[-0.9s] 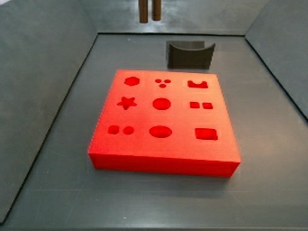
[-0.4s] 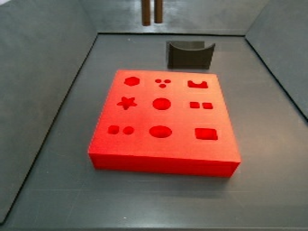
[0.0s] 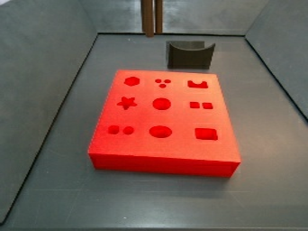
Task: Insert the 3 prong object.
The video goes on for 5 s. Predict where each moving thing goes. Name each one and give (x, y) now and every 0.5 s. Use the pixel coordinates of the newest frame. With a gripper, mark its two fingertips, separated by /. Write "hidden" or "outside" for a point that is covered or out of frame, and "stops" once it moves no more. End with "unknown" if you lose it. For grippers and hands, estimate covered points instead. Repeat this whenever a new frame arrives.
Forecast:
brown three-prong peg: (152, 6) (151, 10) (158, 14) (167, 23) (169, 30) (167, 37) (165, 43) (166, 49) (167, 53) (165, 57) (166, 59)
gripper: outside outside outside (178, 14)/(158, 14) (180, 23)/(160, 24) (182, 38)/(164, 40) (175, 34)/(157, 37) (179, 35)/(161, 40) (176, 45)/(159, 49) (173, 47)/(156, 51) (176, 50)/(159, 54)

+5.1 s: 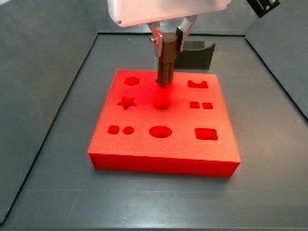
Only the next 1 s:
brown three-prong peg: (167, 59) (162, 63) (159, 72)
gripper: (176, 50)/(159, 54) (170, 55)/(154, 59) (167, 65)/(151, 69)

